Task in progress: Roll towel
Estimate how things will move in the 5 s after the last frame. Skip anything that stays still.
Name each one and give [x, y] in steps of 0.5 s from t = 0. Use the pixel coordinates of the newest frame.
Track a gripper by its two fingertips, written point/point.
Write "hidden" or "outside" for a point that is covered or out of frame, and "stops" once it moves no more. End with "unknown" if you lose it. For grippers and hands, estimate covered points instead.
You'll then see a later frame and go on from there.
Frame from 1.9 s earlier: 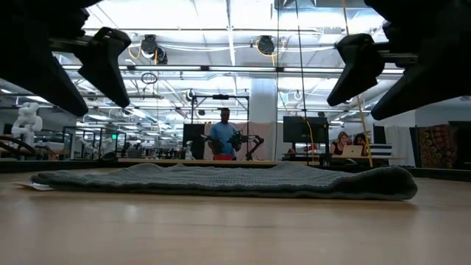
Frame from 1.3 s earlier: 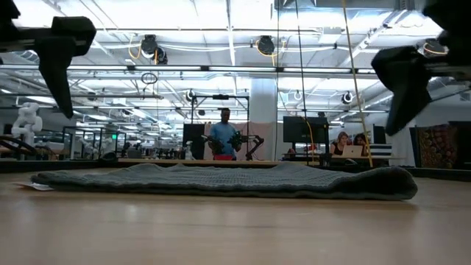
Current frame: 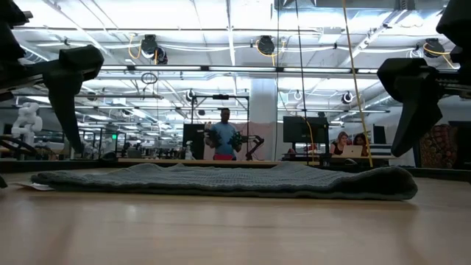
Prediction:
grey waffle-weave towel: [224, 181] [227, 181] [229, 181] [234, 181] [238, 181] [239, 181] [236, 181] [234, 185] [237, 187] stops
robot's left gripper: [80, 153]/[5, 185] [89, 159]/[37, 181] [71, 187]/[50, 195] [66, 191]/[65, 191] [69, 190]/[69, 190] [71, 189]/[71, 189] [64, 187]/[64, 187] [15, 180]/[15, 180] [18, 181]/[18, 181] [16, 181]/[16, 181] [28, 178]/[28, 178]
robot's right gripper: [470, 182]/[397, 155] [437, 171]/[379, 141] [443, 179]/[372, 144] [444, 177]/[372, 142] [438, 212]/[370, 170] [414, 199]/[377, 176] [395, 186]/[393, 185] [428, 179]/[428, 179] outside outside/[469, 162] outside/[440, 179]

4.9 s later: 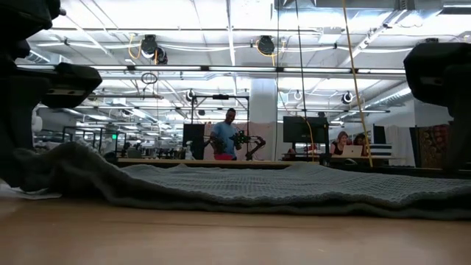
grey waffle-weave towel: [240, 188] [240, 189] [237, 190] [238, 170] [240, 159] [242, 165] [243, 169] [245, 176] [247, 184] stops
robot's left gripper: [26, 179]/[26, 179] [27, 179]/[27, 179] [7, 170]/[6, 170] outside outside [49, 176]/[0, 191] [50, 170]/[21, 179] [43, 142]/[17, 148] [46, 120]/[21, 126] [53, 108]/[28, 115] [48, 116]/[16, 123]
robot's right gripper: outside/[448, 172] outside outside outside outside outside outside outside [459, 68]/[458, 69] stops

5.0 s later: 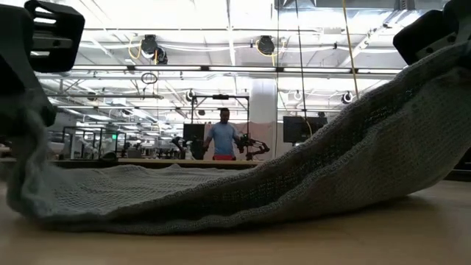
grey waffle-weave towel: [247, 186] [246, 188] [244, 188] [245, 192] [246, 195] [247, 199] [247, 199] [247, 199] [247, 199] [247, 199] [244, 178]
robot's left gripper: [48, 116]/[16, 123] [37, 114]/outside outside outside outside outside outside outside outside outside [35, 136]/[31, 137]
robot's right gripper: [458, 68]/[458, 69] [458, 70]/[458, 70] [456, 76]/[455, 77] [446, 76]/[446, 76] [435, 78]/[434, 78] [427, 80]/[426, 80] [427, 81]/[426, 81] [404, 86]/[404, 86] [403, 86]/[402, 86] [403, 86]/[402, 86] [421, 79]/[421, 79]

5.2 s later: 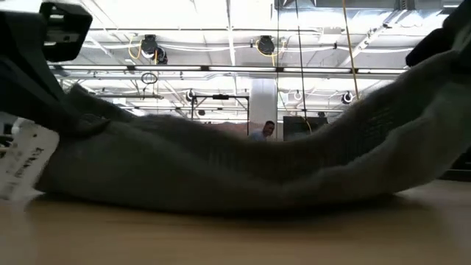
grey waffle-weave towel: [243, 169] [237, 136] [240, 155] [242, 162] [242, 166] [238, 160] [237, 148] [243, 117] [246, 122] [241, 129] [239, 124]
robot's left gripper: [67, 118]/[65, 119] [31, 78]/[29, 78] [70, 118]/[69, 118] [65, 158]/[64, 158] [50, 151]/[50, 151] [14, 105]/[12, 105] outside outside [125, 38]/[125, 38] [128, 50]/[128, 50] outside
robot's right gripper: [453, 72]/[453, 72] outside [433, 109]/[433, 109] [430, 117]/[429, 117] [427, 113]/[427, 113] outside outside outside [373, 44]/[373, 44] [346, 61]/[346, 61] outside

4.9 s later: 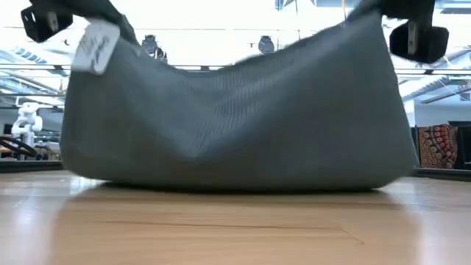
grey waffle-weave towel: [237, 125] [249, 121] [247, 135] [247, 145] [251, 146] [255, 139] [259, 131] [275, 93] [262, 105] [249, 148] [248, 160]
robot's left gripper: [120, 22]/[120, 21] [156, 23]/[156, 22] [160, 74]/[161, 74] [156, 111]/[157, 111] [164, 107]/[164, 107] [173, 21]/[173, 20] [146, 20]/[146, 19] outside outside [135, 80]/[135, 80] [151, 7]/[151, 6]
robot's right gripper: [352, 24]/[352, 24] [348, 34]/[348, 34] [328, 66]/[328, 66] [325, 97]/[325, 97] [315, 106]/[315, 106] [370, 46]/[370, 47] [380, 39]/[380, 39] outside outside [341, 97]/[341, 97] [372, 82]/[372, 82]

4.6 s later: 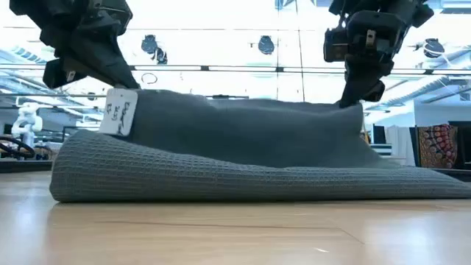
grey waffle-weave towel: [247, 157] [249, 161] [251, 165] [254, 169] [258, 174] stops
robot's left gripper: [135, 89]/[135, 88] [145, 47]/[145, 46] [146, 111]/[146, 111] [150, 129]/[151, 129] [148, 133]/[148, 133] [131, 138]/[141, 133] [139, 98]/[148, 89] [155, 135]/[165, 127] [150, 152]/[160, 146] [153, 160]/[163, 153] [138, 141]/[142, 133]
robot's right gripper: [343, 107]/[343, 107] [357, 93]/[357, 93] [335, 121]/[335, 121] [327, 133]/[327, 133] [320, 130]/[321, 131] [326, 113]/[328, 119] [322, 96]/[322, 106] [303, 132]/[303, 140] [317, 147]/[312, 154] [329, 149]/[323, 156] [310, 109]/[307, 118]

